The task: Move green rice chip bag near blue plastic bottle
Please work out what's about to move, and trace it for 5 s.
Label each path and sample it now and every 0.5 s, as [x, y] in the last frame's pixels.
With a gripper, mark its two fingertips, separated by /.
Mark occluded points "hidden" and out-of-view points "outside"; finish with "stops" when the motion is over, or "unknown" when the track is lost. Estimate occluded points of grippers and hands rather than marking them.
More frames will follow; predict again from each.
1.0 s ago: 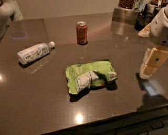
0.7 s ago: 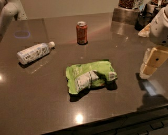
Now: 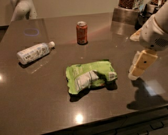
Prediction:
green rice chip bag: [91, 76] [91, 76] [91, 76] [91, 76] [90, 76] [88, 74] [81, 70] [70, 64] [59, 61] [56, 61] [55, 62]
robot gripper: [132, 78]/[131, 39] [121, 82]/[121, 44] [110, 85]/[112, 49] [105, 87]/[107, 52] [103, 83]/[104, 60] [99, 77]/[99, 65] [91, 69]/[92, 61] [80, 64]/[81, 55] [70, 61]/[71, 53] [66, 62]/[67, 53] [65, 62]/[66, 54]

